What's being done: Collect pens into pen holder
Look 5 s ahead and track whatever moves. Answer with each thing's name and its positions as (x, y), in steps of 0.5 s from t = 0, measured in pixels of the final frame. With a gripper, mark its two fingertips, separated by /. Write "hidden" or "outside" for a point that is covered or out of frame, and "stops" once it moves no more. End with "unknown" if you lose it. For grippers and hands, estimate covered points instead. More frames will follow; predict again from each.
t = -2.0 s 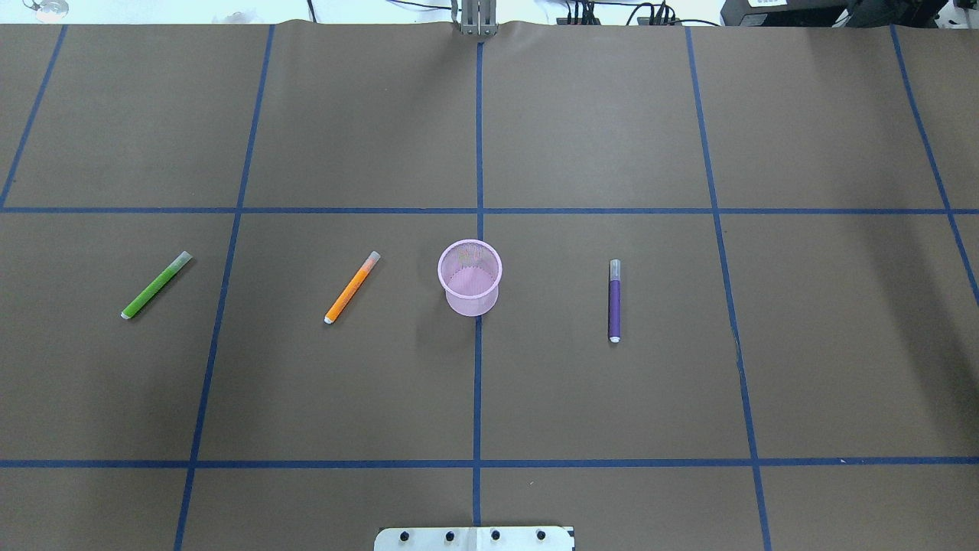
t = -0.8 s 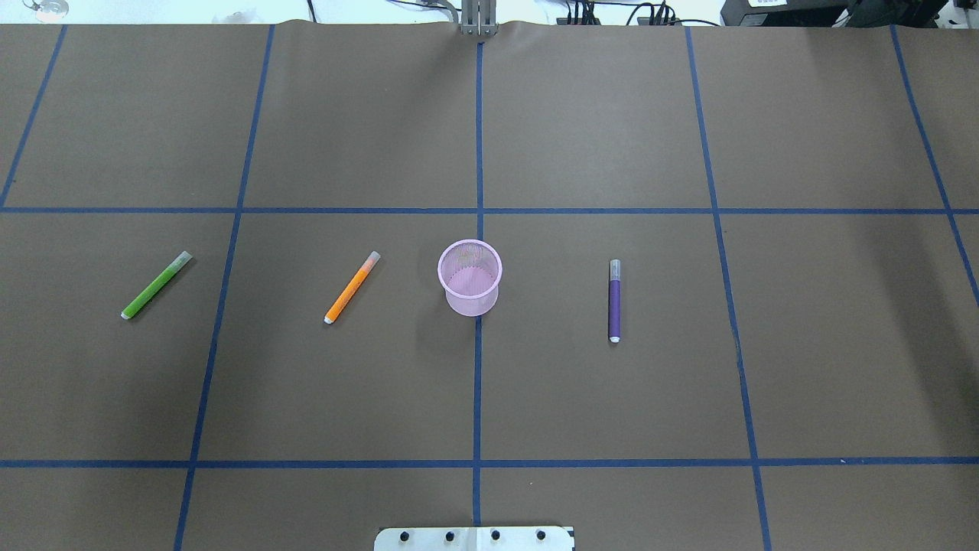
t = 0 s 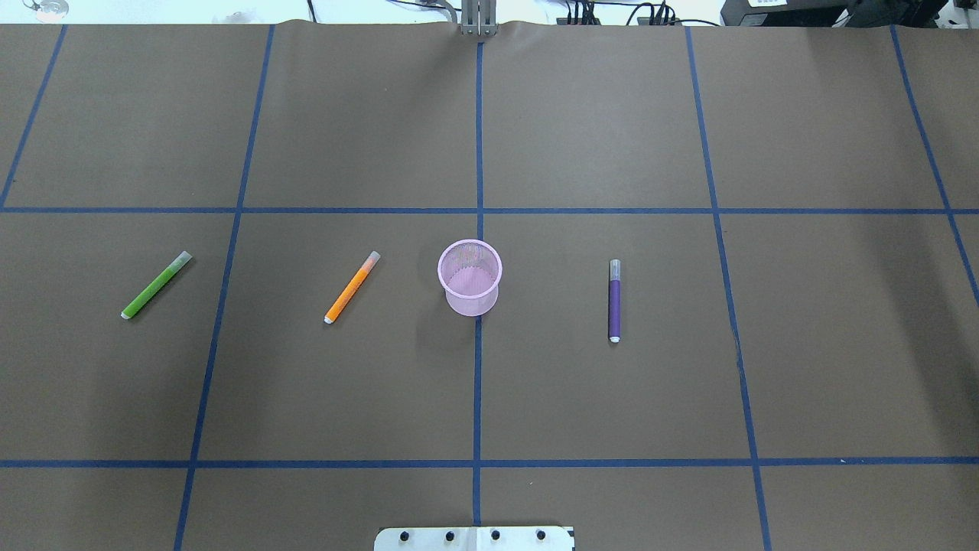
robot's left gripper: outside outside (67, 223)/(102, 251) (131, 240)/(158, 273) (145, 248)/(167, 274) (148, 244)/(174, 273) (156, 251)/(175, 272) (157, 252)/(176, 273) (159, 259)/(178, 279) (162, 266)/(175, 280) (169, 269)/(174, 275)

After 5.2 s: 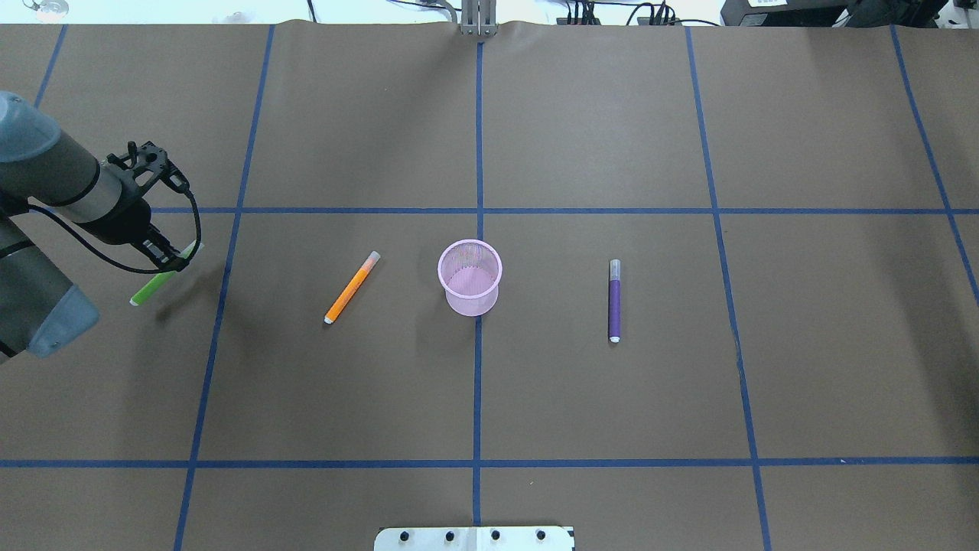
green pen: (165, 272) (258, 235) (385, 234) (454, 248) (464, 257) (474, 266) stops
robot's left gripper: (180, 260)/(185, 266) (259, 209)/(265, 215) (410, 217)/(417, 225) (476, 229)/(484, 237) (496, 225)/(504, 233) (480, 218)/(491, 227) (392, 203)/(433, 239) (274, 202)/(318, 237) (189, 202)/(232, 230) stops

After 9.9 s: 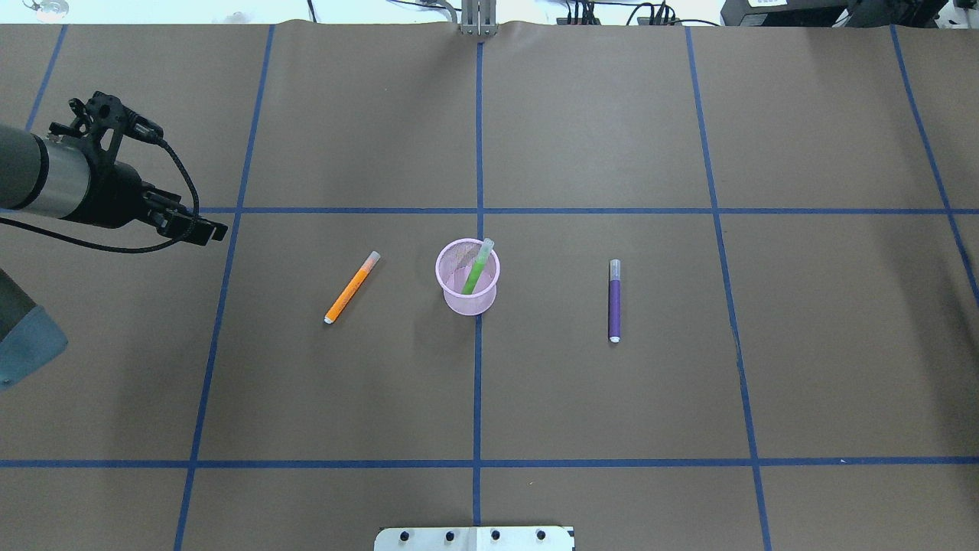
yellow pen: hidden (863, 174) (687, 141) (542, 171) (484, 196) (473, 223) (474, 264) (474, 272) stops
robot's left gripper: (181, 204)/(224, 232) (181, 204)/(223, 232) (177, 207)/(220, 235) (176, 209)/(219, 236) (178, 208)/(221, 236) (177, 208)/(220, 236) (179, 209)/(223, 235) (223, 191)/(273, 212) (307, 221)/(358, 241) (334, 251)/(381, 271) (333, 262)/(373, 280)
robot's right gripper: outside (856, 169)/(865, 167) (682, 135)/(691, 135) (529, 167)/(540, 166) (471, 188)/(483, 188) (464, 207)/(476, 206) (455, 218)/(494, 217) (468, 215)/(515, 213) (538, 202)/(578, 203) (610, 185)/(647, 190) (638, 178)/(676, 186)

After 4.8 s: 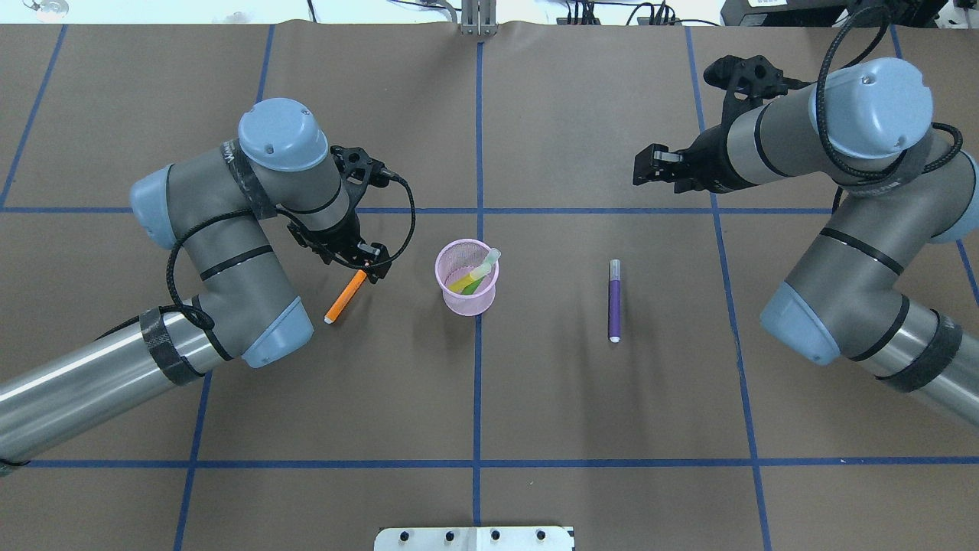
orange pen: (352, 288) (352, 288) (352, 288) (352, 288) (353, 287) (367, 266) (387, 251) (418, 245) (448, 240) (469, 258) (473, 269)
robot's left gripper: (332, 259)/(376, 278) (335, 267)/(372, 283) (340, 276)/(373, 290) (341, 278)/(370, 291) (349, 282)/(363, 289) (361, 276)/(370, 280) (386, 228)/(396, 233) (449, 226)/(459, 232) (461, 222)/(471, 227) (460, 224)/(474, 233) (430, 201)/(486, 230)

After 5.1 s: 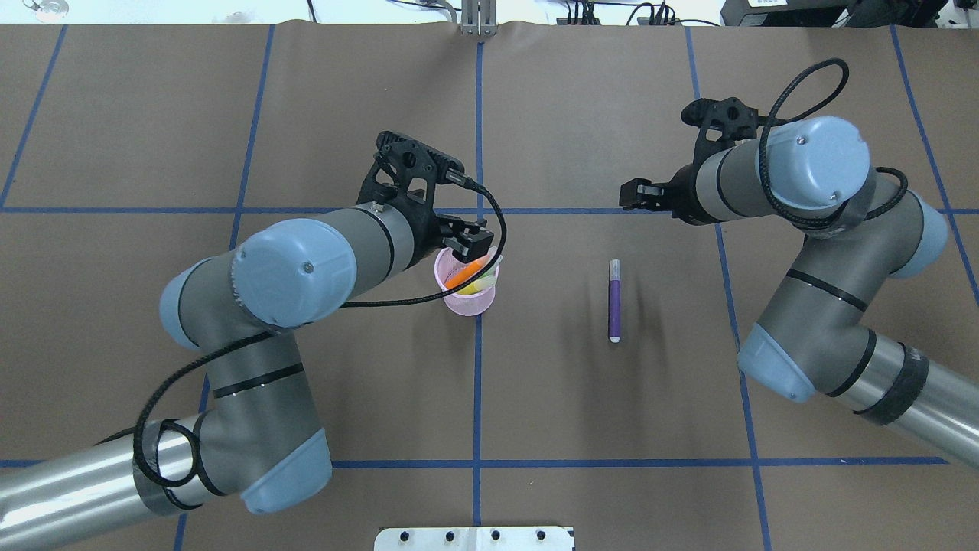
purple pen: (615, 302) (615, 302) (615, 302) (615, 302) (615, 302) (617, 302) (616, 298) (586, 249) (556, 200) (493, 182) (467, 193)
robot's left gripper: (422, 196)/(478, 224) (313, 170)/(368, 189) (162, 173)/(220, 186) (100, 179)/(159, 197) (97, 178)/(157, 196) (97, 178)/(158, 196) (98, 177)/(158, 196) (93, 182)/(153, 201) (47, 197)/(112, 214) (25, 200)/(93, 215) (24, 202)/(92, 218)
robot's right gripper: (626, 204)/(670, 211) (608, 243)/(649, 249) (604, 270)/(640, 273) (593, 278)/(631, 277) (597, 282)/(633, 281) (599, 289)/(629, 288) (608, 292)/(618, 291) (597, 267)/(607, 267) (558, 187)/(570, 189) (484, 162)/(496, 165) (459, 194)/(471, 195)

